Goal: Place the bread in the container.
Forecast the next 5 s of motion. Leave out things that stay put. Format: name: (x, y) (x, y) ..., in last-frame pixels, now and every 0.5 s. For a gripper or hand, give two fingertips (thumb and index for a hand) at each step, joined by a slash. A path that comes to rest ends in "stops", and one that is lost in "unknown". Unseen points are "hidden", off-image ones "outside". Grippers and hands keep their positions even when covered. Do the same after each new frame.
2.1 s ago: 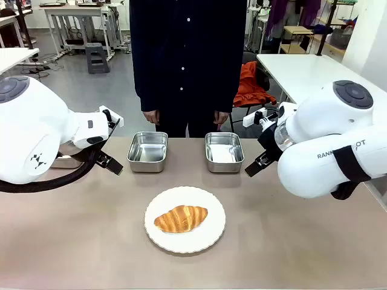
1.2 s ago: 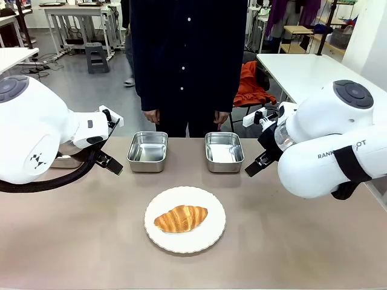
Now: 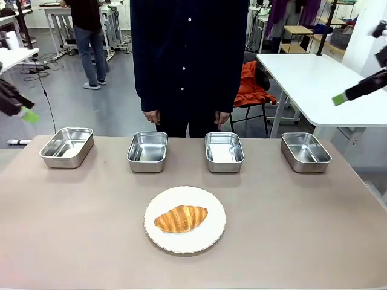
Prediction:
robot's left gripper: (38, 123)/(35, 109) (26, 124)/(27, 109) (6, 115)/(8, 102) outside outside outside stops
robot's right gripper: (354, 94)/(336, 103) (357, 98)/(341, 107) (373, 89)/(357, 97) outside/(374, 82) outside/(381, 74) stops

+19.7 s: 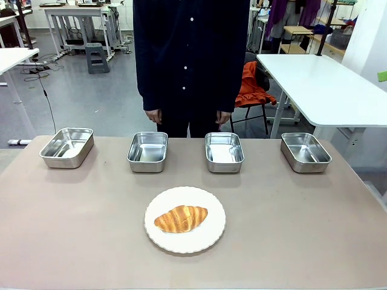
hand on the left: (160, 120)/(160, 124) (160, 120)/(160, 124) (160, 120)/(160, 124) (162, 120)/(162, 124) (167, 120)/(167, 124) (170, 120)/(170, 124) (171, 120)/(171, 125) (172, 121)/(172, 125) (163, 122)/(163, 127) (158, 123)/(157, 127) (158, 122)/(158, 126)
hand on the right: (218, 121)/(220, 129) (218, 121)/(220, 129) (218, 121)/(220, 129) (231, 122)/(235, 129) (261, 123)/(273, 130) (279, 125)/(296, 131) (279, 126)/(296, 132) (280, 128)/(296, 133) (278, 126)/(296, 133) stops
robot's right gripper: outside/(380, 76) outside/(380, 76) outside/(380, 76) outside/(380, 76) outside/(380, 76) outside/(380, 77) outside/(380, 77) outside/(378, 76) (337, 62)/(321, 70) (280, 100)/(264, 118) (256, 158)/(248, 184)

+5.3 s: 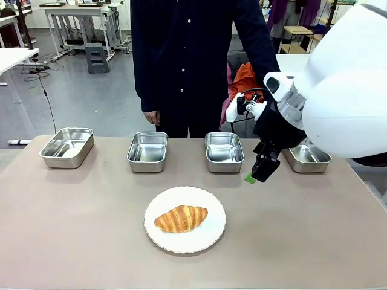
croissant: (181, 219) (181, 219) (181, 219) (181, 219) (181, 219) (181, 219) (181, 219) (180, 220) (188, 198) (196, 177) (203, 159)
robot's right gripper: (257, 155)/(249, 181) (238, 155)/(234, 182) (188, 170)/(193, 195) (175, 189)/(183, 213) (180, 201)/(187, 225) (180, 204)/(187, 228) (176, 213)/(183, 237) (176, 219)/(180, 236) (176, 218)/(179, 232) (176, 216)/(179, 230) (209, 145)/(207, 159)

